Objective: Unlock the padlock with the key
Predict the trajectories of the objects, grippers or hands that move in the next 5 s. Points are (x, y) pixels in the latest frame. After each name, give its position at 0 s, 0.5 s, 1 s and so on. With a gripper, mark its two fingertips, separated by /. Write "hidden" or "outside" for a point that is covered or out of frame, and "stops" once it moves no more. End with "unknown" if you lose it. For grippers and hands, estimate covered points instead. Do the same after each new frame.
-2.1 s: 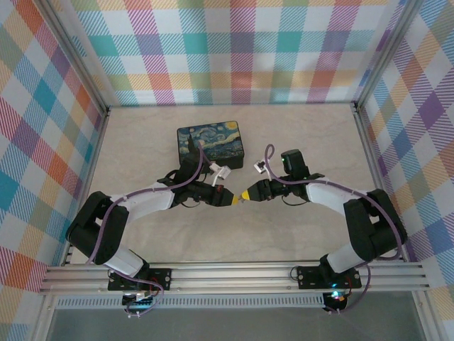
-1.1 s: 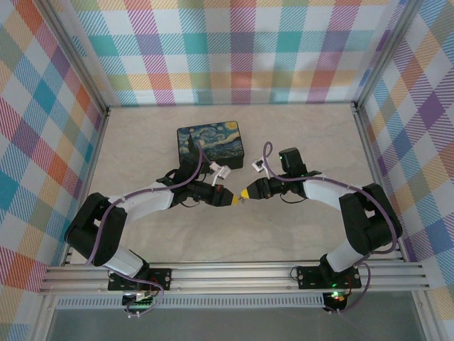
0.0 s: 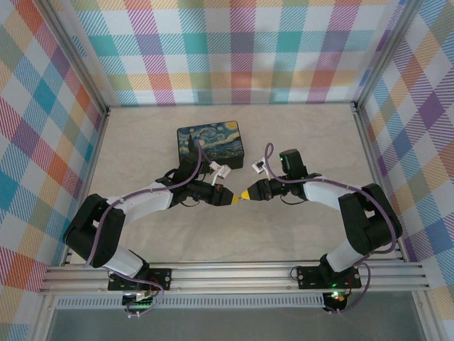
black tin box with Starry Night lid: (211, 146) (211, 146) (211, 146) (211, 146) (211, 146) (210, 146) (209, 145) (209, 145) (210, 150) (210, 159) (207, 172)
small keys on a ring: (241, 198) (240, 199) (240, 202) (242, 199) (244, 196) (245, 194) (245, 194) (246, 194) (247, 195) (249, 197) (252, 199)
robot's left gripper: (237, 201)/(237, 201) (237, 201)/(237, 201) (234, 200)/(235, 200) (224, 188)/(233, 187) (199, 180)/(216, 176) (205, 174)/(219, 170) (209, 170)/(218, 168) (208, 170)/(214, 169) (208, 175)/(215, 174) (206, 177)/(213, 176) (206, 185)/(213, 184)
robot's right gripper: (242, 196)/(242, 196) (241, 196)/(241, 196) (242, 199)/(242, 199) (243, 196)/(243, 196) (247, 191)/(247, 191) (247, 192)/(247, 192) (247, 192)/(247, 192) (247, 193)/(247, 193) (248, 194)/(248, 194) (253, 196)/(253, 196) (255, 194)/(255, 194)

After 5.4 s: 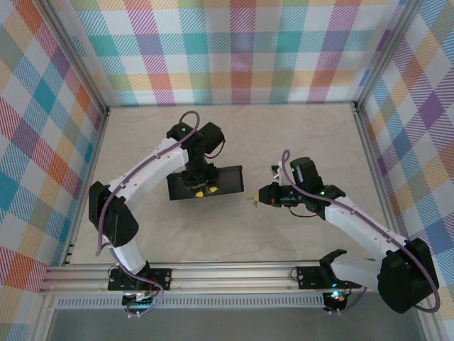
black tin box with Starry Night lid: (205, 183) (211, 186) (217, 190) stops
small dark padlock: (206, 190) (215, 187) (223, 184) (221, 182) (221, 182) (221, 182) (221, 182) (222, 181) stops
small keys on a ring: (254, 201) (254, 202) (253, 202) (253, 202) (255, 202) (255, 200) (251, 196) (248, 194) (246, 192) (244, 187) (243, 182)
robot's left gripper: (204, 194)/(211, 191) (206, 201)/(214, 198) (220, 192)/(232, 188) (213, 174)/(227, 169) (210, 158)/(225, 164) (206, 163)/(210, 178) (220, 170)/(219, 185) (226, 175)/(224, 187) (227, 175)/(225, 186) (227, 176)/(225, 184) (229, 176)/(228, 183)
robot's right gripper: (255, 197)/(255, 197) (255, 198)/(255, 198) (255, 199)/(255, 199) (254, 199)/(254, 199) (256, 198)/(256, 198) (257, 196)/(257, 196) (253, 192)/(253, 192) (249, 189)/(250, 189) (248, 187)/(249, 187) (245, 183)/(245, 183) (245, 176)/(245, 176)

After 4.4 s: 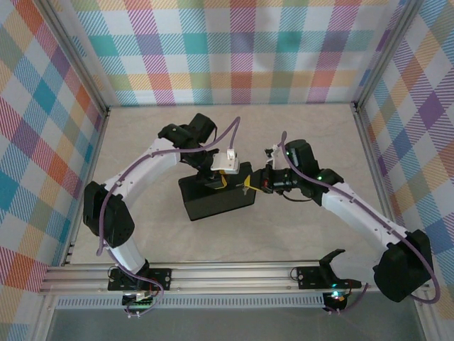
small keys on a ring: (244, 188) (243, 183) (245, 178) (244, 180) stops
robot's right gripper: (246, 183)/(246, 183) (245, 178)/(245, 178) (247, 172)/(247, 173) (246, 174)/(247, 174) (246, 177)/(246, 177) (244, 176)/(245, 177) stops

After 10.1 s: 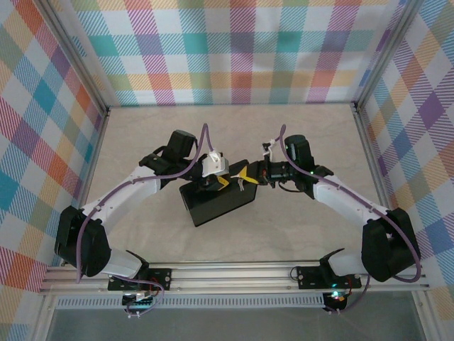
robot's right gripper: (241, 175)/(241, 175) (242, 177)/(242, 177) (243, 176)/(243, 176) (242, 177)/(242, 177) (240, 178)/(240, 178) (242, 176)/(242, 176) (249, 182)/(249, 182) (246, 184)/(246, 184) (244, 182)/(244, 183) stops

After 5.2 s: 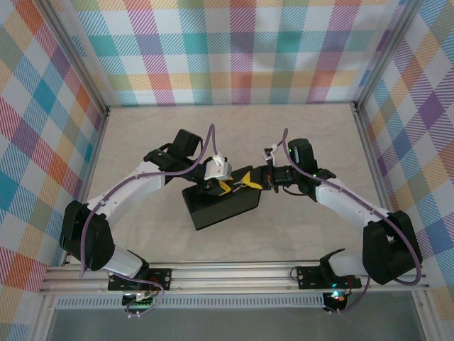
small keys on a ring: (239, 185) (238, 184) (236, 183) (235, 182) (236, 188) (246, 180) (254, 169) stops
robot's left gripper: (231, 183)/(231, 189) (231, 183)/(230, 189) (231, 182)/(231, 188) (231, 183)/(231, 189) (232, 176)/(232, 182) (231, 172)/(232, 183) (241, 155)/(246, 159) (246, 167)/(252, 169) (251, 170)/(257, 172) (253, 170)/(256, 171) (255, 172)/(255, 172)
robot's right gripper: (243, 181)/(243, 181) (242, 179)/(242, 179) (242, 179)/(242, 179) (237, 176)/(237, 176) (236, 184)/(236, 184) (247, 176)/(247, 176) (257, 164)/(257, 164) (259, 159)/(259, 159) (258, 158)/(258, 158) (258, 159)/(258, 159) (260, 160)/(260, 162)

